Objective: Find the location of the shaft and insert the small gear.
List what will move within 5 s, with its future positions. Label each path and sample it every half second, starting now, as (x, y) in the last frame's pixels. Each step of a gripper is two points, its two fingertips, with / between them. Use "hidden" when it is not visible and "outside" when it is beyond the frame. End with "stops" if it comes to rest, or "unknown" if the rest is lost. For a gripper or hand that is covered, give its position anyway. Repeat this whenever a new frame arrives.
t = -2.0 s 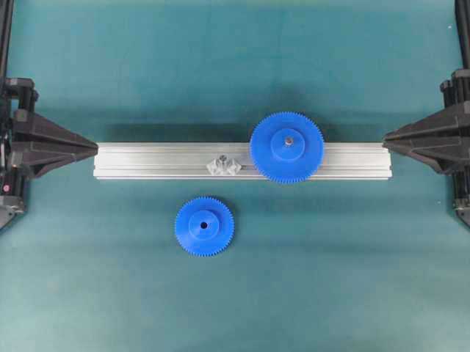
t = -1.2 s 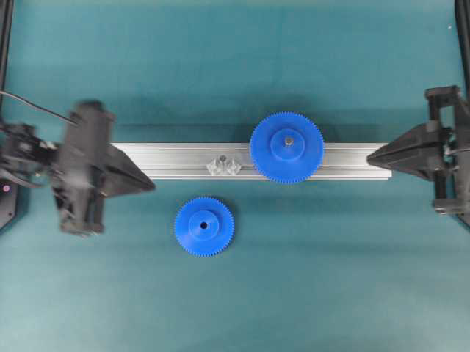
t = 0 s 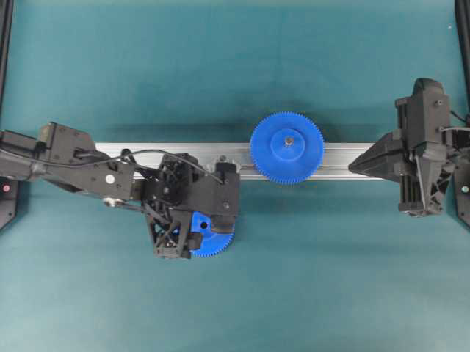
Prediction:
small blue gear: (204, 227) (204, 227) (204, 227) (204, 226) (215, 209) (214, 193) (213, 176) (212, 161) (219, 160) (223, 160) (224, 160)
robot's left gripper: (217, 197)/(212, 245) (218, 207)/(212, 254) (219, 208)/(213, 254) (218, 213)/(215, 248) (226, 181)/(224, 218) (224, 142)/(221, 181) (237, 140)/(235, 177) (226, 143)/(223, 179) (242, 140)/(239, 176) (240, 141)/(236, 177) (243, 138)/(238, 181)
robot's right gripper: (352, 164)/(352, 161) (355, 166)/(355, 163) (356, 166)/(356, 163) (354, 166)/(355, 163) (356, 165)/(356, 162) (364, 162)/(364, 159) (366, 162)/(366, 159) (367, 163)/(367, 160) (371, 163)/(371, 160) stops

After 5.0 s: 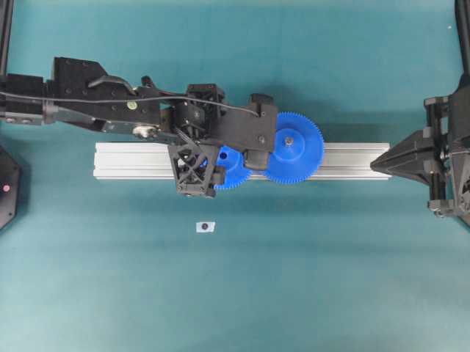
robot's left gripper: (243, 138)/(238, 181) (242, 130)/(238, 173) (243, 130)/(239, 173) (251, 122)/(248, 172) (246, 125)/(244, 169) (243, 142)/(242, 145) (243, 155)/(243, 158) (241, 162)/(240, 165) (253, 149)/(253, 153) (240, 160)/(240, 163) (242, 152)/(242, 155)

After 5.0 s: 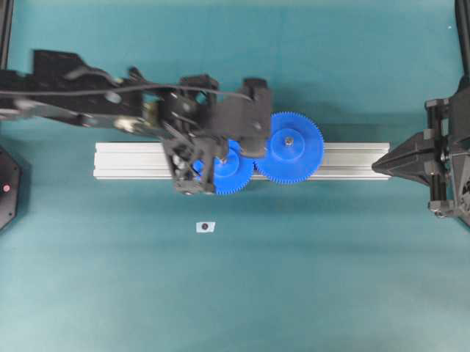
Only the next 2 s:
robot's left gripper: (242, 152)/(242, 155) (215, 144)/(215, 148) (194, 155)/(194, 159) (195, 155)/(194, 158) (189, 153)/(189, 157)

